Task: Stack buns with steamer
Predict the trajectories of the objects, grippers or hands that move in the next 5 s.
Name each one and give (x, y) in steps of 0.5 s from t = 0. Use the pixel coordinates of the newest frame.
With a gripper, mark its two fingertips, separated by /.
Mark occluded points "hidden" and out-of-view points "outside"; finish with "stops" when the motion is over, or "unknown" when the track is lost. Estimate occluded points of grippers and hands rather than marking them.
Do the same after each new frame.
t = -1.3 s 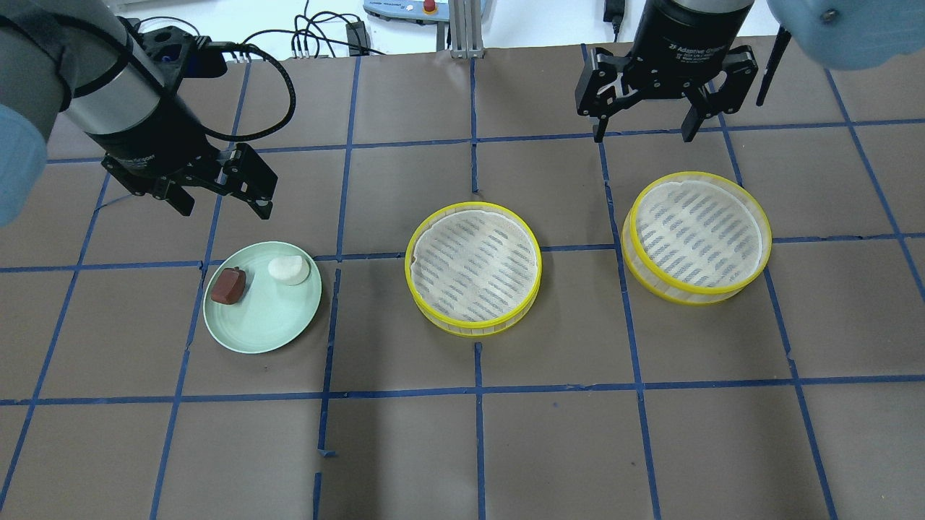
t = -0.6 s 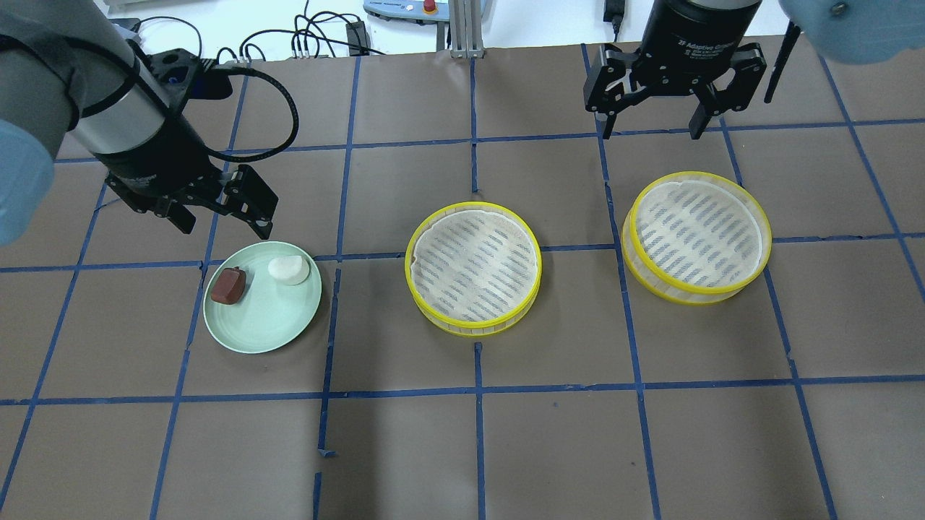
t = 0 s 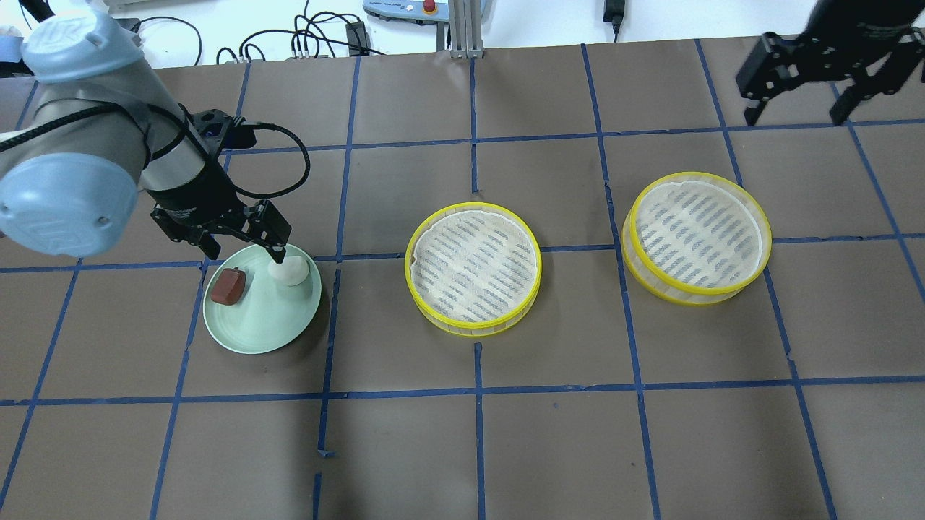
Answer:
white bun: (288, 269) (288, 269) (288, 269) (292, 261) (340, 223) (438, 224) (461, 226) (461, 220) hidden hidden hidden
yellow-rimmed steamer tray: (697, 237) (697, 237) (697, 237) (697, 237) (699, 238) (707, 237) (722, 216) (633, 206) (542, 218) (480, 234) (472, 244)
robot's left gripper: (221, 253)/(281, 256) (254, 248)/(305, 250) (262, 253)/(308, 257) (282, 258)/(295, 258) (330, 206)/(335, 205) (435, 208)/(442, 206) (420, 227)/(465, 216) (270, 218)/(325, 224) (200, 268)/(251, 277) (206, 291)/(245, 297) (226, 289)/(234, 290)
robot's right gripper: (749, 122)/(829, 121) (829, 172)/(900, 171) (777, 216)/(836, 214) (748, 234)/(797, 234) (753, 239)/(782, 238) (768, 235)/(773, 235) (792, 210)/(798, 210) (707, 200)/(713, 200) (596, 219)/(602, 220) (551, 237)/(556, 238) (541, 244)/(546, 244)

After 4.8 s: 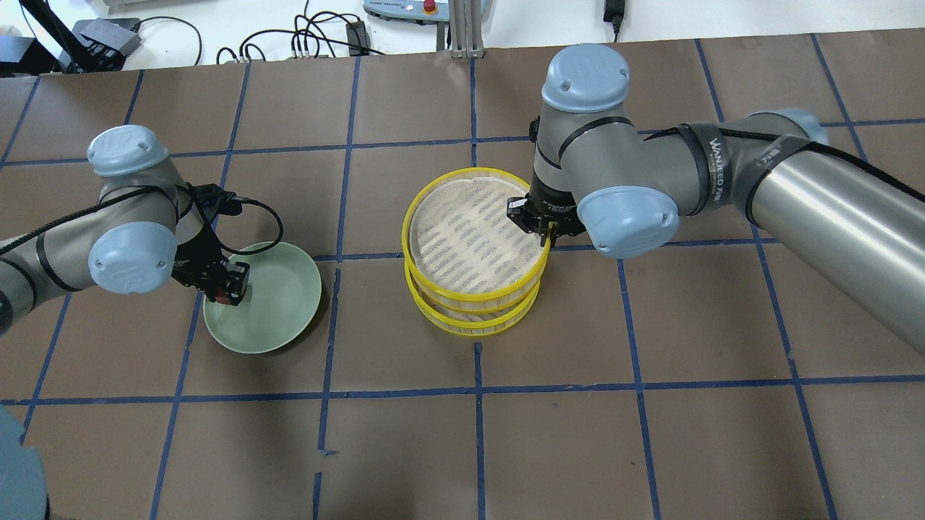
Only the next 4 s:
brown bun: (228, 286) (250, 249) (311, 216) (425, 212) (474, 213) (484, 217) (494, 221) stops
robot's left gripper: (217, 295)/(241, 299) (234, 260)/(239, 260) (305, 221)/(310, 221) (432, 204)/(438, 202) (435, 205)/(479, 191) (320, 174)/(381, 165) (188, 174)/(262, 166) (190, 187)/(263, 179) (188, 188)/(262, 181)
robot's right gripper: (545, 240)/(550, 241) (540, 250)/(545, 250) (540, 257)/(546, 257) (537, 222)/(589, 225) (601, 167)/(676, 175) (611, 160)/(694, 168) stops

